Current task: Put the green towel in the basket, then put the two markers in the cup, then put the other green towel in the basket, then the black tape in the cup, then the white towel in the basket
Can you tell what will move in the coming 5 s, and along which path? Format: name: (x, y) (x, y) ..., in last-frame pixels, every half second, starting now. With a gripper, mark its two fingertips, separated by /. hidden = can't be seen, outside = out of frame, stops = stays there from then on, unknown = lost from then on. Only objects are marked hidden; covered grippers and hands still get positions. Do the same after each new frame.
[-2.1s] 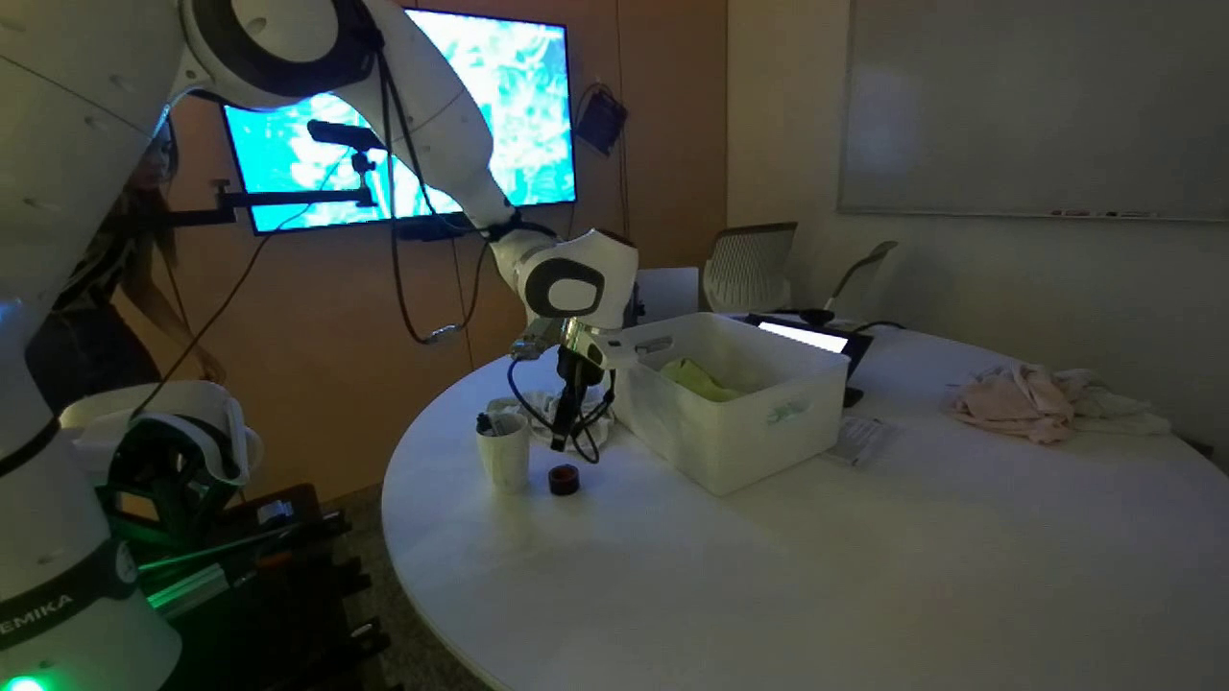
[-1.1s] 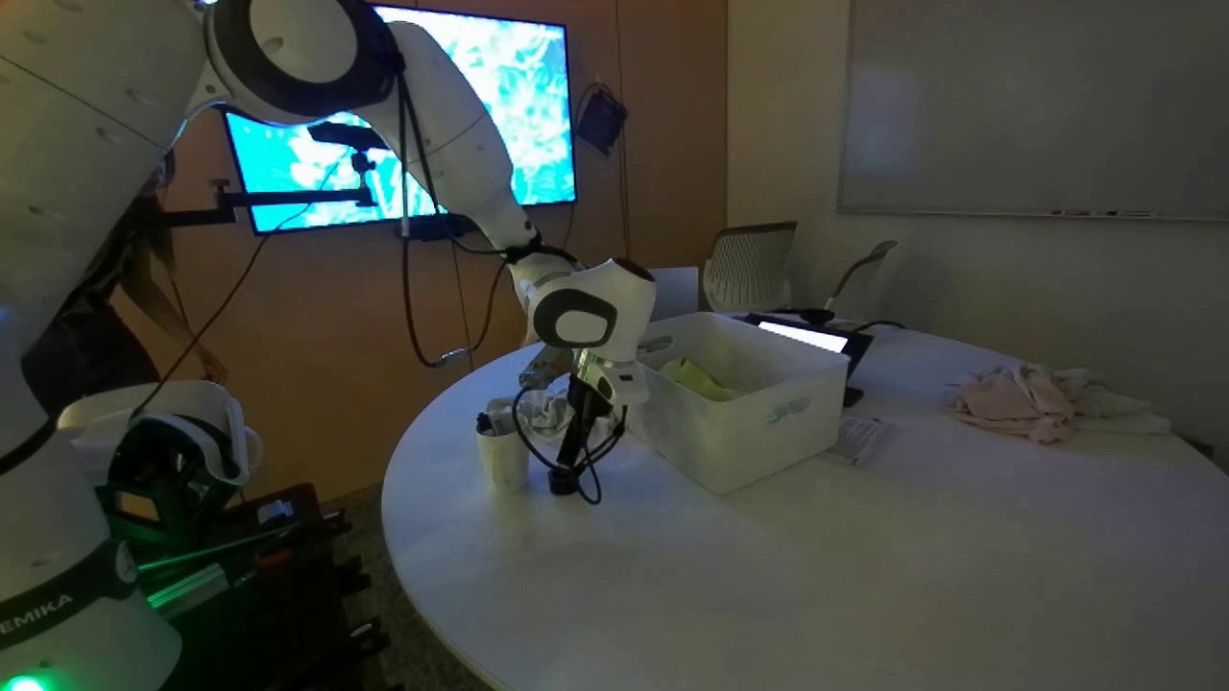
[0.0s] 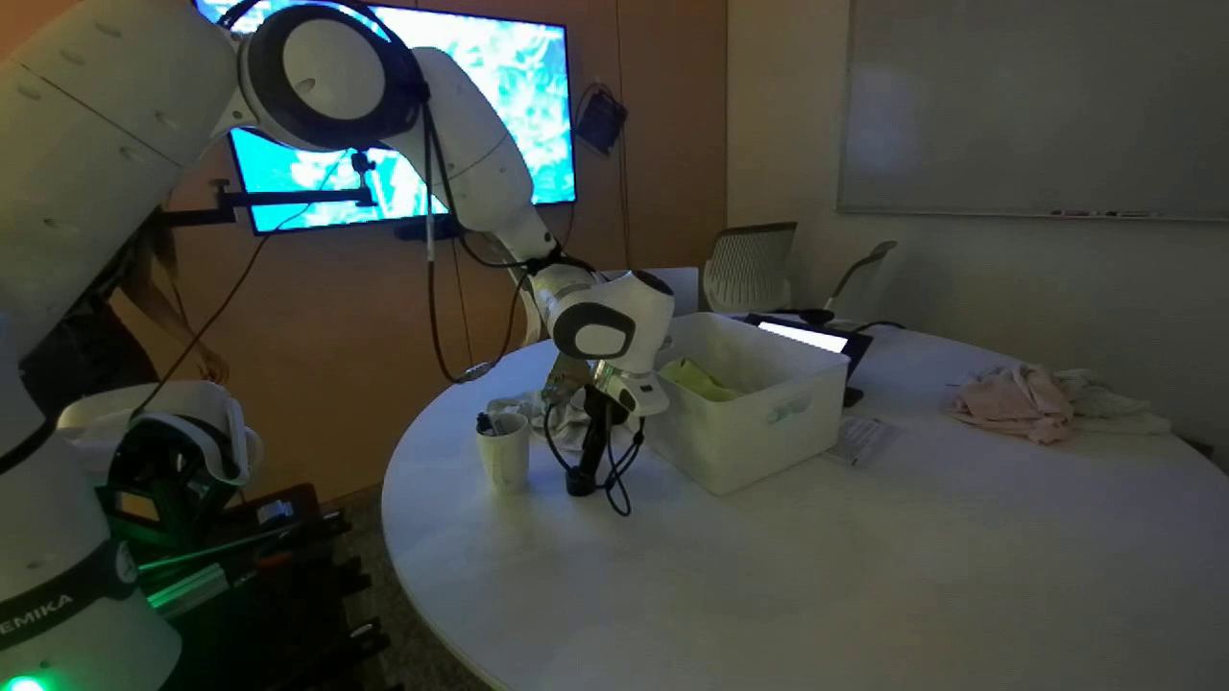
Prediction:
black tape roll: (580, 482) (582, 475) (582, 461) (579, 453) (575, 446) (571, 427) (557, 399) (530, 388) (506, 399) (491, 405) (478, 402)
gripper: (581, 484)/(588, 452) (581, 479)/(585, 453) (583, 461)/(583, 454) (581, 456)/(581, 452) (575, 445)/(575, 441) (572, 427)/(572, 423) (558, 400)/(558, 397) (531, 384)/(531, 381) (506, 401)/(507, 398) (491, 405)/(491, 402) (476, 401)/(476, 397)

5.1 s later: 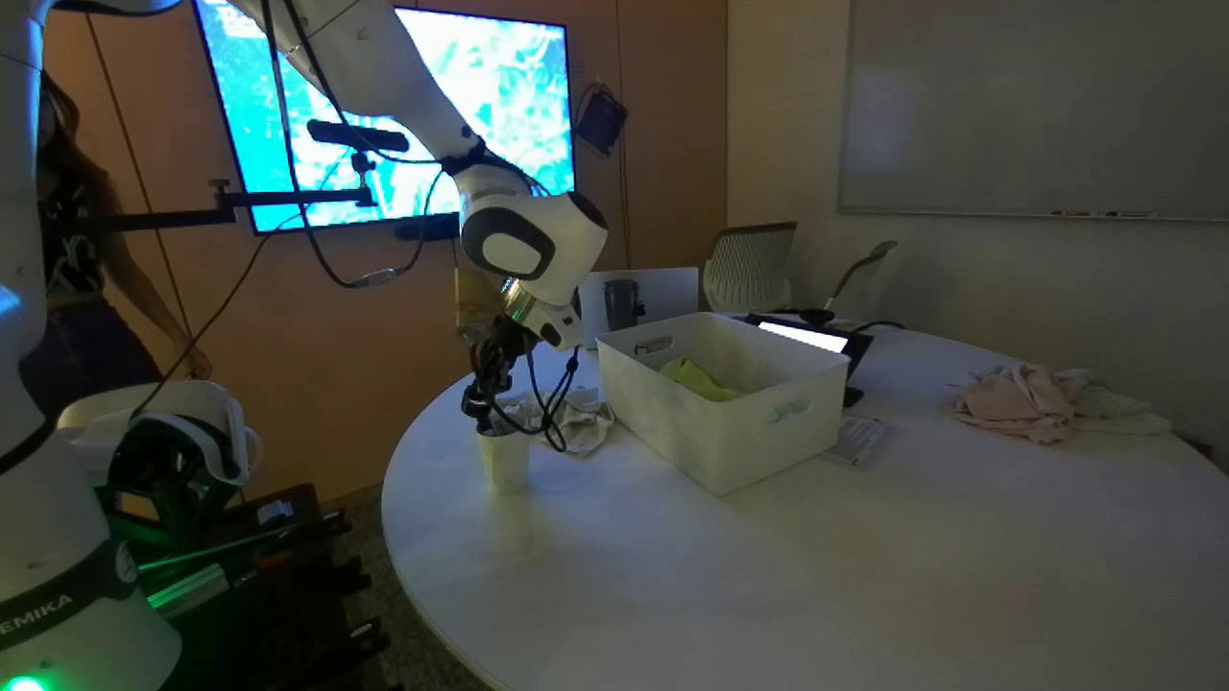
black tape roll: (476, 401) (478, 399) (485, 405) (491, 412) (495, 417) (500, 422) stops
gripper: (475, 400)/(475, 396) (476, 397)/(476, 393) (486, 401)/(485, 396) (488, 403)/(488, 398) (492, 411)/(491, 392) (503, 412)/(498, 371) (503, 402)/(492, 366) (514, 408)/(492, 384) (527, 416)/(500, 401) (548, 417)/(521, 404) (574, 423)/(548, 408)

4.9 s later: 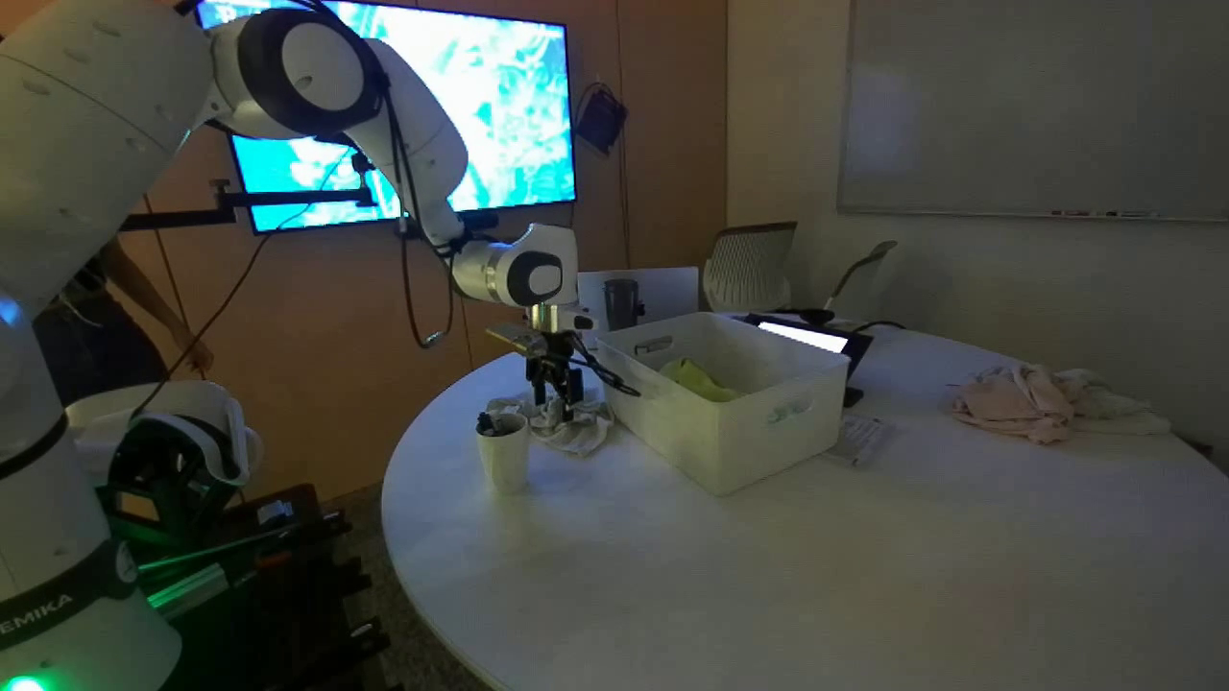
white towel: (555, 420) (555, 420) (555, 420) (555, 420) (551, 422) (549, 419) (556, 406) (579, 382) (593, 356) (590, 318) (597, 311)
gripper: (568, 420)/(542, 405) (588, 431)/(562, 415) (590, 450)/(564, 433) (589, 456)/(564, 439) (589, 458)/(576, 450) (581, 447)/(580, 446) (592, 392)/(591, 390) (595, 344)/(593, 343) (594, 287)/(592, 286) (586, 235)/(585, 234) (596, 210)/(595, 209)

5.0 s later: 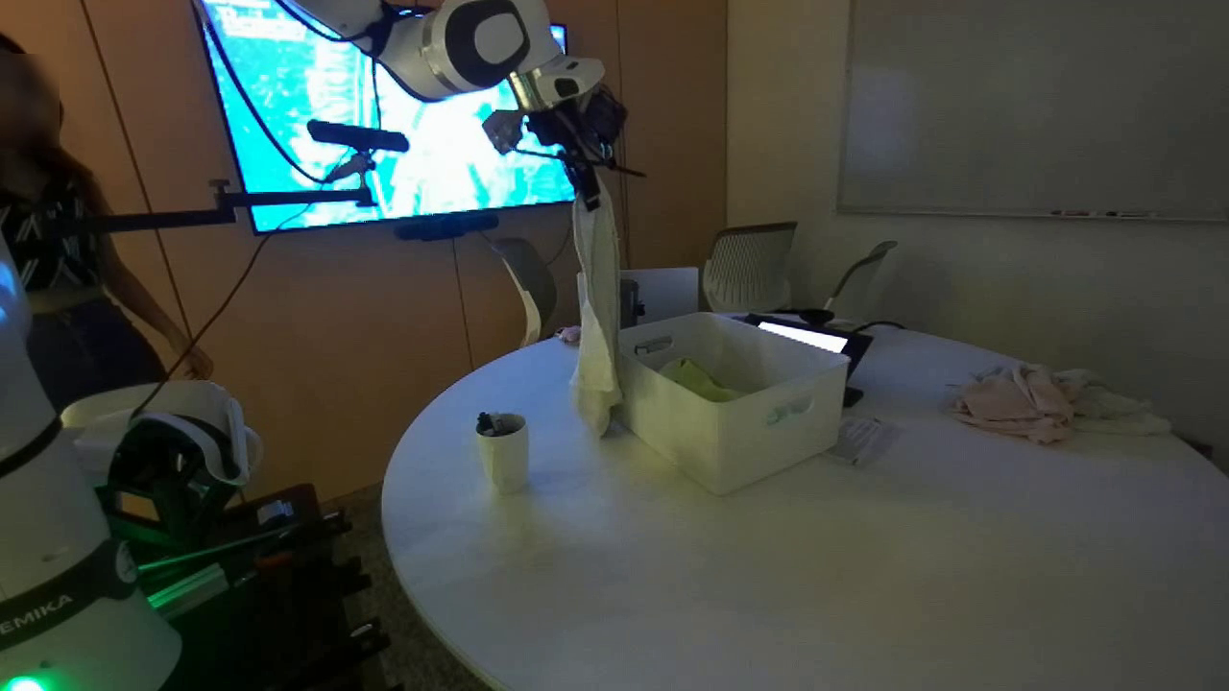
white towel: (597, 311) (602, 295) (599, 262) (612, 236) (643, 271) (681, 334) (705, 380) stops
gripper: (596, 210)/(595, 209) (601, 174)/(600, 172) (591, 133)/(590, 131) (607, 106)/(606, 104) (652, 77)/(652, 74) (679, 80)/(678, 76) (670, 159)/(671, 142) (623, 204)/(636, 186) (585, 242)/(598, 234) (579, 332)/(580, 325) (589, 402)/(576, 391)

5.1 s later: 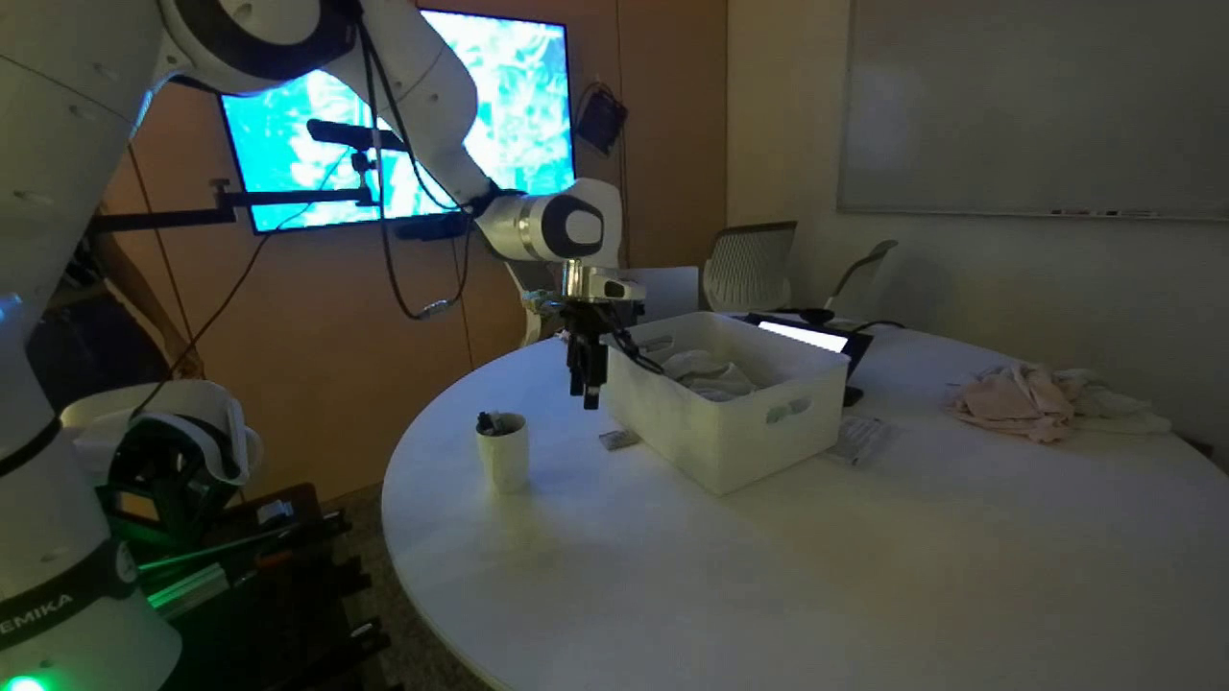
gripper: (591, 407)/(578, 395) (603, 431)/(583, 414) (593, 439)/(568, 424) (600, 434)/(573, 420) (610, 437)/(584, 422) (621, 442)/(596, 425) (626, 443)/(602, 426) (623, 441)/(609, 431) (618, 437)/(615, 434) (605, 431)/(601, 429) (577, 411)/(575, 409)

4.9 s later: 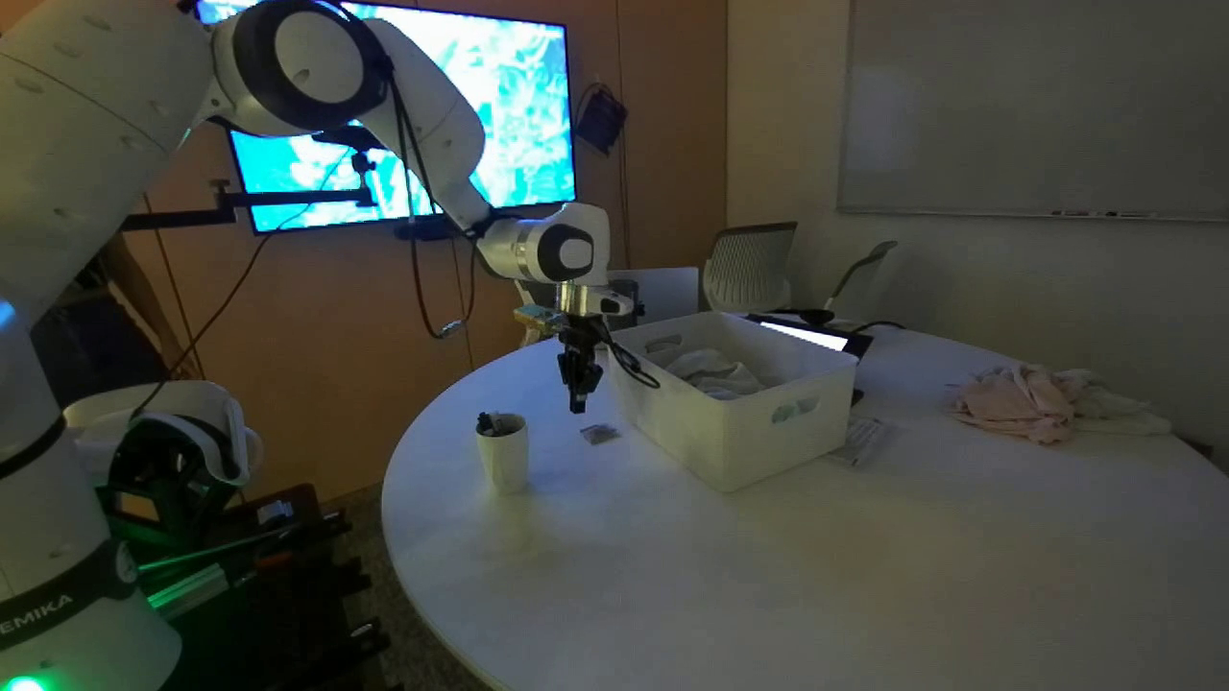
small flat packet: (599, 434) (599, 434) (599, 434) (599, 434) (599, 434) (599, 434) (599, 434) (597, 432) (593, 428) (585, 419) (572, 405)
gripper: (580, 413)/(577, 411) (573, 414)/(566, 409) (583, 433)/(564, 419) (595, 436)/(574, 420) (605, 436)/(582, 420) (617, 439)/(594, 422) (618, 442)/(595, 424) (613, 442)/(600, 431) (605, 439)/(602, 437) (598, 439)/(595, 436) (583, 421)/(580, 419)

